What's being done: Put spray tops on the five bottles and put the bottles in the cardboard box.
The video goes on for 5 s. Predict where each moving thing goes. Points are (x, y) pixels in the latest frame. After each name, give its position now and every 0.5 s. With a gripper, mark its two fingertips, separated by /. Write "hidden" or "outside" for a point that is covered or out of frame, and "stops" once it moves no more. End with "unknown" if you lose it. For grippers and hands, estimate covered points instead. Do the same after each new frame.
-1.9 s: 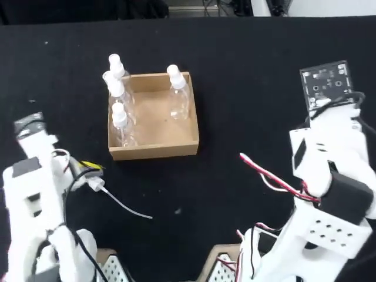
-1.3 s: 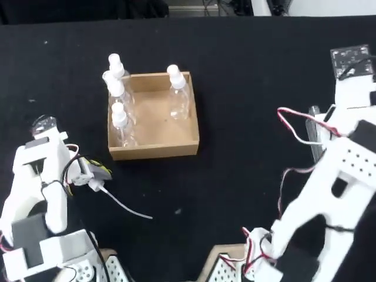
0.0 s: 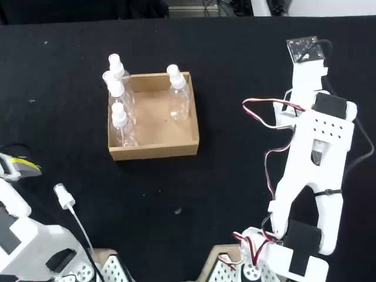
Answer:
white spray top with tube: (69, 205) (69, 205) (69, 205) (69, 205) (69, 205) (69, 205) (59, 199) (36, 185) (13, 170) hidden hidden
left gripper: (16, 203)/(42, 172) (31, 209)/(57, 180) (54, 207)/(86, 185) (58, 205)/(87, 193) (60, 204)/(81, 198) (62, 203)/(76, 198) (51, 197)/(65, 191) (26, 181)/(38, 175) (0, 164)/(11, 158) (0, 166)/(4, 159) (0, 167)/(1, 160)
right gripper: (291, 105)/(324, 108) (291, 107)/(325, 110) (291, 107)/(325, 110) (290, 108)/(325, 111) (289, 110)/(324, 113) (289, 110)/(324, 113) (290, 108)/(326, 111) (292, 104)/(330, 108) (295, 99)/(335, 104) (302, 120)/(338, 125) (311, 134)/(342, 139)

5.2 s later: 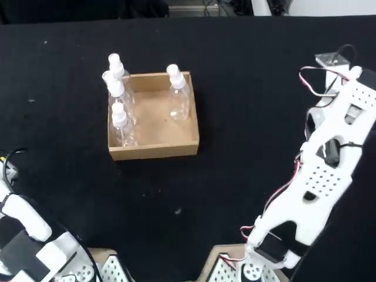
clear plastic bottle: (318, 136) (318, 136) (316, 136) hidden hidden hidden hidden (311, 182) (253, 131) (203, 108) (179, 117)
left gripper: (0, 167)/(1, 160) (0, 167)/(1, 160) (0, 167)/(1, 160) (0, 166)/(1, 159) (0, 166)/(1, 159) (0, 166)/(1, 159) (0, 166)/(1, 159) (0, 162)/(0, 155) outside outside (52, 0)/(87, 0)
right gripper: (315, 137)/(343, 144) (304, 137)/(334, 144) (303, 138)/(328, 143) (298, 144)/(325, 149) (300, 179)/(327, 186) (298, 177)/(325, 184) (292, 186)/(320, 190) (294, 174)/(322, 176) (233, 126)/(266, 118) (181, 104)/(214, 87) (156, 113)/(185, 94)

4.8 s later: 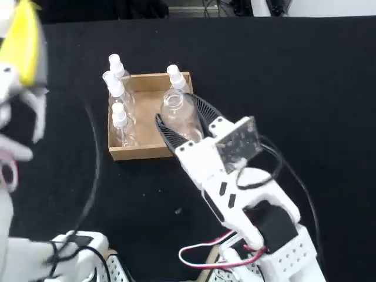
white spray top with tube: (5, 12) (141, 8) (181, 49) (138, 84) (109, 93) (118, 46) (110, 49) (81, 86) (93, 75) (117, 50) (141, 26)
left gripper: (0, 0)/(27, 0) (129, 0)/(176, 0) (170, 31)/(211, 53) (125, 67)/(171, 91) (96, 77)/(143, 97) (106, 30)/(146, 40) (100, 34)/(138, 39) (69, 76)/(108, 73) (81, 64)/(118, 61) (105, 38)/(140, 37) (129, 11)/(163, 14)

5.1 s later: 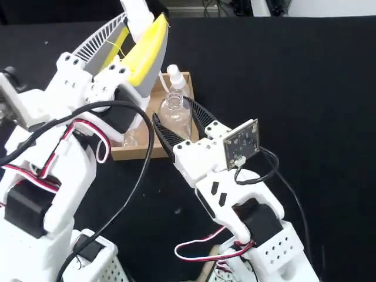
white spray top with tube: (142, 26) (135, 21) (147, 28) (157, 30) (153, 26) (149, 28) (160, 47) (168, 78) (168, 92) (173, 91) (189, 84)
clear plastic bottle: (175, 118) (175, 118) (175, 118) (175, 118) (175, 118) (175, 118) (175, 118) (175, 118) (175, 118) (180, 118) (190, 109)
left gripper: (130, 11)/(164, 14) (121, 6)/(158, 8) (135, 15)/(171, 19) (145, 17)/(181, 22) (141, 13)/(177, 17) (137, 15)/(173, 19) (150, 35)/(182, 41) (157, 61)/(199, 74) (145, 72)/(198, 91) (55, 67)/(114, 64) (17, 88)/(79, 87)
right gripper: (154, 113)/(183, 97) (154, 113)/(183, 97) (154, 113)/(183, 97) (154, 113)/(183, 97) (154, 113)/(183, 97) (154, 113)/(183, 97) (154, 113)/(183, 97) (154, 113)/(183, 97) (154, 113)/(183, 97) (159, 111)/(189, 96) (171, 100)/(201, 91)

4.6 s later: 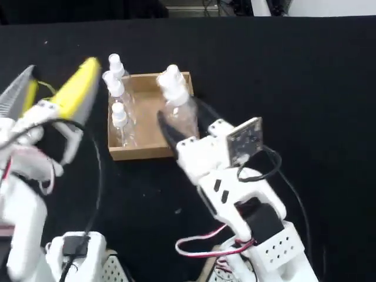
white spray top with tube: (174, 91) (193, 82) (205, 82) (209, 90) (206, 91) (200, 96) (197, 98) (194, 100) (193, 101) (192, 102) (190, 103)
clear plastic bottle: (181, 118) (192, 106) (200, 104) (201, 109) (198, 109) (193, 114) (190, 117) (189, 118) stops
left gripper: (34, 65)/(94, 58) (13, 93)/(76, 95) (5, 118)/(68, 123) (20, 138)/(73, 133) stops
right gripper: (160, 111)/(190, 96) (174, 97)/(204, 89) (183, 93)/(212, 88) (185, 96)/(215, 93) (182, 96)/(211, 92) (179, 103)/(206, 98) (176, 106)/(203, 102) (174, 109)/(200, 104) (174, 110)/(200, 104) (173, 112)/(199, 104) (172, 113)/(198, 104)

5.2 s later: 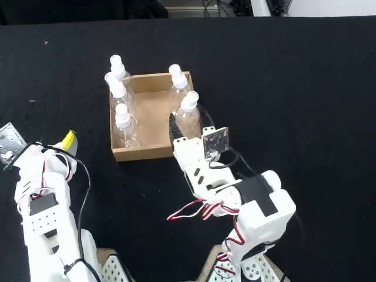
white spray top with tube: (189, 103) (192, 110) (192, 110) (193, 110) (187, 113) stops
left gripper: (20, 139)/(73, 130) (20, 139)/(73, 130) (20, 139)/(73, 130) (20, 139)/(73, 130) (20, 139)/(73, 130) (20, 139)/(73, 130) (20, 139)/(73, 130) (23, 141)/(66, 136) (43, 150)/(65, 147) (71, 151)/(86, 149) (83, 164)/(95, 163)
right gripper: (172, 113)/(197, 104) (172, 114)/(207, 103) (174, 113)/(209, 102) (175, 113)/(211, 100) (169, 116)/(204, 104) (170, 113)/(207, 100) (178, 100)/(218, 87) (189, 97)/(223, 87) (206, 114)/(213, 112) (227, 144)/(235, 144) (225, 180)/(233, 178)

